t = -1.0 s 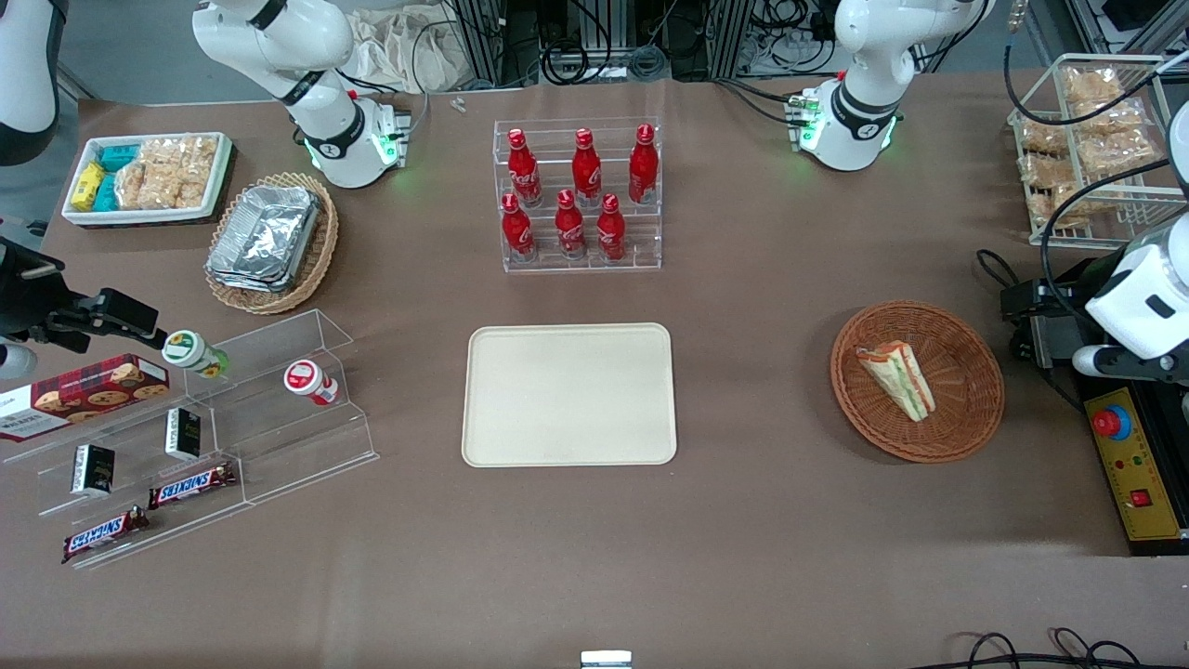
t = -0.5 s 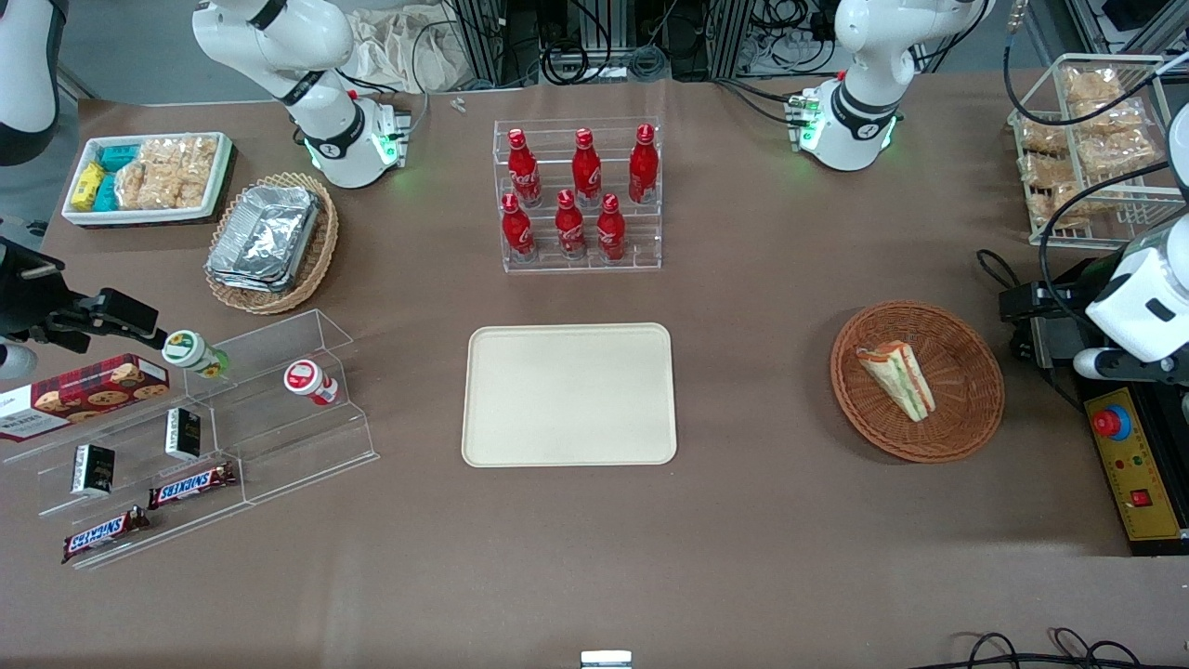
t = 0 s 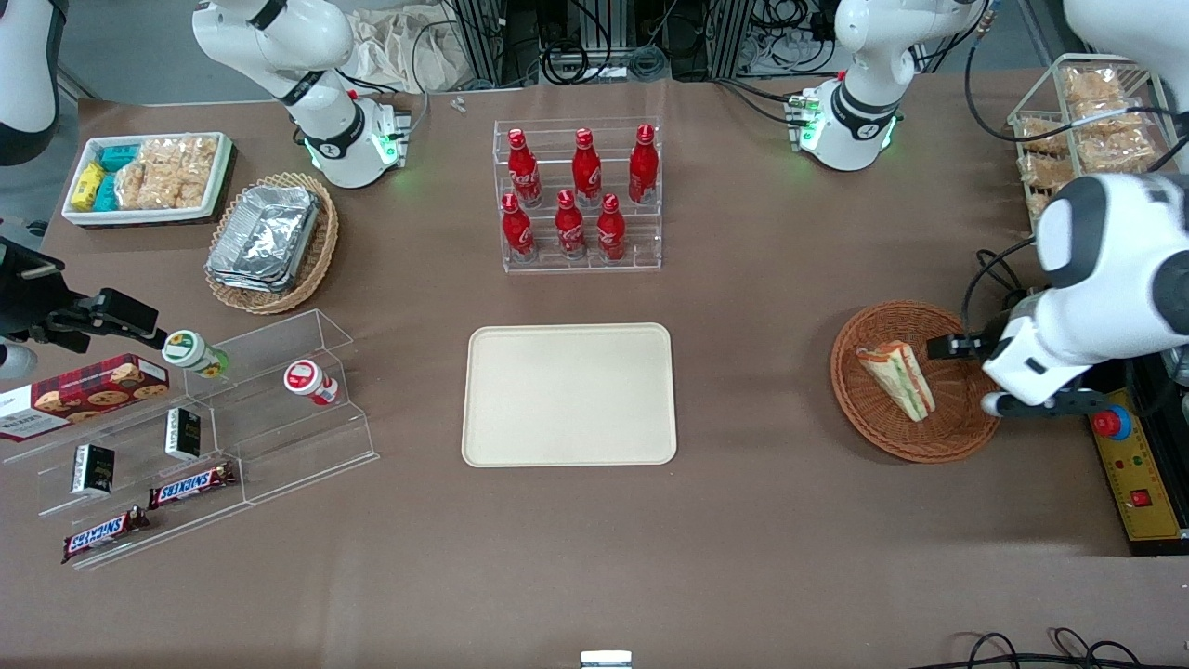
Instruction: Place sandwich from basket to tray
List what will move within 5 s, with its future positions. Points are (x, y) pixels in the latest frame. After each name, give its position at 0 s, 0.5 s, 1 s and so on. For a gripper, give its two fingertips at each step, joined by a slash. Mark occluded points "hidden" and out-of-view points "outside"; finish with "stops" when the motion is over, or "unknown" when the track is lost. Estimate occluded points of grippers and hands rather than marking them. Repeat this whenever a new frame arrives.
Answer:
wrapped triangular sandwich: (897, 377) (897, 377) (899, 375) (901, 372) (956, 350) (936, 340) (760, 359) hidden hidden hidden (641, 385)
gripper: (933, 356)/(994, 353) (892, 377)/(944, 368) (877, 385)/(922, 374) (891, 382)/(911, 376) (952, 358)/(967, 355) (943, 344)/(956, 342) (753, 352)/(764, 353) (660, 375)/(669, 376) (649, 392)/(658, 394) (627, 383)/(651, 387) (675, 379)/(729, 383)

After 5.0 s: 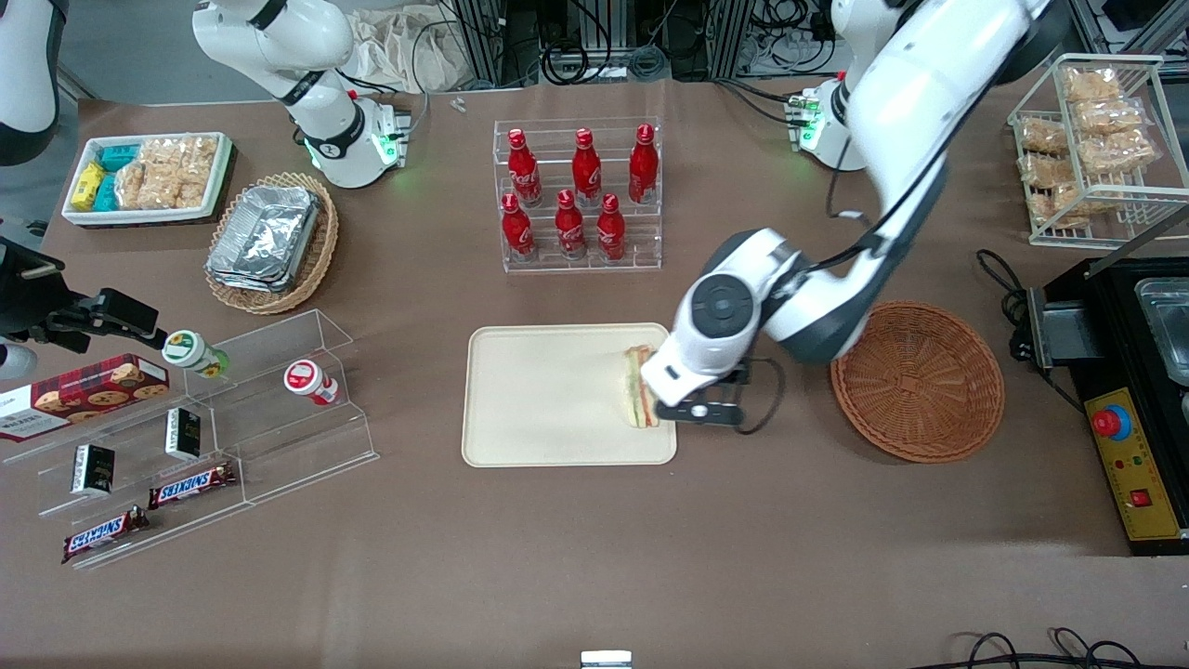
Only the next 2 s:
gripper: (668, 379)/(721, 383) (794, 369)/(858, 372) (892, 348)/(963, 341) (914, 352)/(986, 342) (964, 345)/(1038, 336)

